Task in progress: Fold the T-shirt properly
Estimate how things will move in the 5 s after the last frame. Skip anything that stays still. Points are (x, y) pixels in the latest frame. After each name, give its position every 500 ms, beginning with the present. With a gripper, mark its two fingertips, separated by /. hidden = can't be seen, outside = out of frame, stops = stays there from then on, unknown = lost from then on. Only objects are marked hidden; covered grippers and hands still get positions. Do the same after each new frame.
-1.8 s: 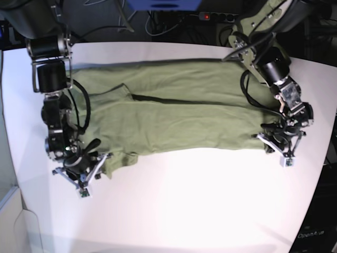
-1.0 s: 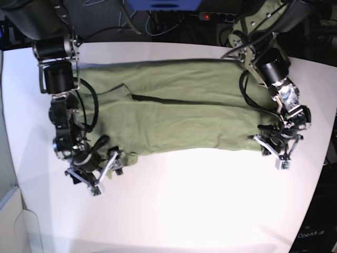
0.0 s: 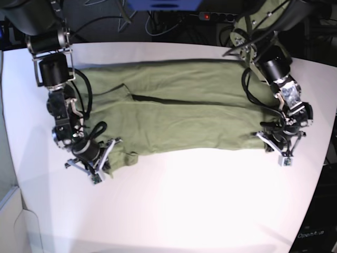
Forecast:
robot's left gripper: (267, 150)/(266, 150) (266, 150)/(265, 149) (265, 150)/(264, 150) (265, 150)/(264, 149) (264, 149)/(264, 149) (264, 150)/(263, 150) (264, 150)/(263, 150) (265, 150)/(264, 150) (273, 145)/(272, 144) (274, 135)/(273, 135) (276, 130)/(275, 130)
robot's right gripper: (110, 170)/(109, 171) (101, 183)/(94, 184) (96, 178)/(90, 178) (110, 170)/(92, 173) (116, 172)/(98, 176) (116, 170)/(98, 172) (113, 172)/(113, 172) (112, 180)/(112, 180) (93, 166)/(93, 166) (85, 142)/(84, 142) (86, 136)/(86, 136)

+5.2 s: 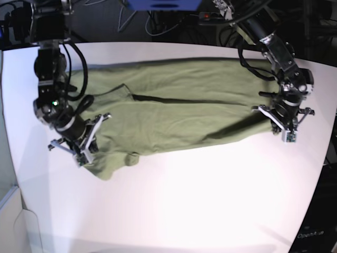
green T-shirt: (166, 108) (166, 108) (166, 108) (166, 108) (167, 108) (167, 108) (167, 106) (167, 98) (167, 93) (165, 89) (164, 87)
robot's left gripper: (276, 131)/(275, 131) (277, 136)/(276, 135) (277, 139)/(275, 139) (277, 139)/(276, 139) (277, 139)/(275, 139) (277, 139)/(276, 139) (278, 142)/(277, 142) (283, 132)/(282, 132) (280, 116)/(278, 116) (277, 108)/(276, 108) (276, 106)/(275, 106)
robot's right gripper: (97, 150)/(97, 150) (105, 168)/(92, 173) (118, 174)/(98, 182) (117, 176)/(96, 183) (115, 167)/(102, 171) (108, 174)/(107, 175) (95, 163)/(94, 163) (86, 143)/(85, 143) (84, 124)/(83, 125) (81, 113)/(80, 113) (86, 97)/(85, 98)

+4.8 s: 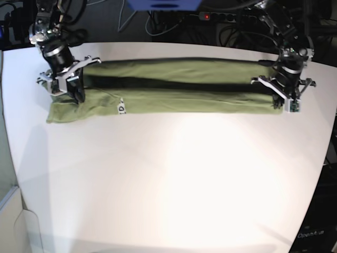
green T-shirt: (164, 88) (163, 86) (161, 84) (161, 83) (161, 82) (161, 82) (162, 81) (162, 84) (166, 90) (161, 102) (143, 107)
robot's left gripper: (276, 106)/(275, 106) (276, 106)/(275, 106) (276, 105)/(275, 105) (274, 92)/(273, 92) (273, 87)/(272, 86) (273, 84)/(260, 83) (283, 77)/(269, 78) (271, 84)/(269, 84) (283, 98)/(280, 98) (264, 123)/(261, 121) (225, 130)/(222, 128)
robot's right gripper: (82, 104)/(81, 104) (89, 89)/(89, 89) (79, 88)/(79, 88) (79, 90)/(78, 90) (81, 91)/(80, 91) (82, 94)/(82, 94) (83, 97)/(82, 97) (83, 97)/(82, 97) (83, 97)/(82, 97) (83, 105)/(83, 105) (83, 109)/(82, 109)

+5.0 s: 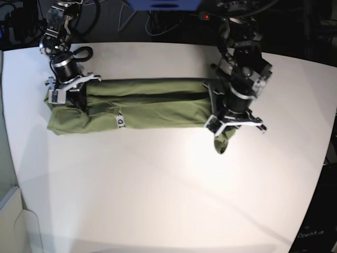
green T-shirt: (143, 107) (138, 107) (134, 107) (133, 107) (134, 107) (131, 108) (130, 107) (132, 106) (131, 106) (131, 106) (129, 104)
robot's left gripper: (225, 130)/(222, 128) (189, 129)/(188, 126) (173, 123)/(171, 121) (167, 122)/(166, 120) (168, 126)/(166, 123) (168, 128)/(166, 126) (158, 126)/(156, 124) (159, 132)/(147, 119) (168, 127)/(163, 123) (205, 114)/(204, 113) (201, 106)/(200, 106)

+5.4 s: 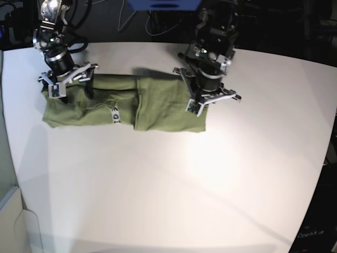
green T-shirt: (127, 103) (127, 103) (127, 102) (127, 102) (128, 102) (130, 103) (141, 106) (157, 106) (164, 108) stops
robot's left gripper: (201, 107)/(200, 106) (201, 106)/(200, 106) (201, 104)/(200, 104) (201, 105)/(200, 105) (201, 106)/(200, 105) (201, 105)/(200, 105) (203, 105)/(202, 105) (203, 105)/(202, 105) (203, 106)/(202, 105) (207, 118)/(206, 117) (231, 109)/(230, 108)
robot's right gripper: (89, 101)/(68, 104) (80, 106)/(56, 111) (61, 115)/(39, 117) (65, 106)/(44, 107) (68, 107)/(49, 106) (61, 107)/(59, 107) (82, 117)/(79, 118) (128, 116)/(125, 117) (172, 120)/(170, 122) (176, 120)/(173, 122) (177, 119)/(175, 121)

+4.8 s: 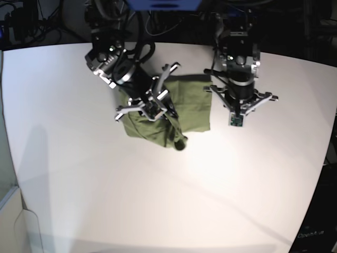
robot's left gripper: (237, 120)/(236, 120) (225, 110)/(223, 110) (232, 108)/(231, 108) (232, 108)/(231, 108) (238, 107)/(237, 107) (257, 105)/(256, 105) (224, 77)/(223, 77) (210, 76)/(209, 75) (200, 107)/(199, 107) (200, 152)/(199, 151) (226, 119)/(226, 119)
robot's right gripper: (176, 120)/(173, 122) (185, 116)/(183, 118) (192, 111)/(190, 113) (197, 108)/(191, 114) (213, 94)/(191, 119) (203, 102)/(179, 130) (145, 133)/(131, 144) (137, 120)/(134, 123) (136, 106)/(136, 107) (145, 96)/(145, 96) (120, 119)/(120, 120)

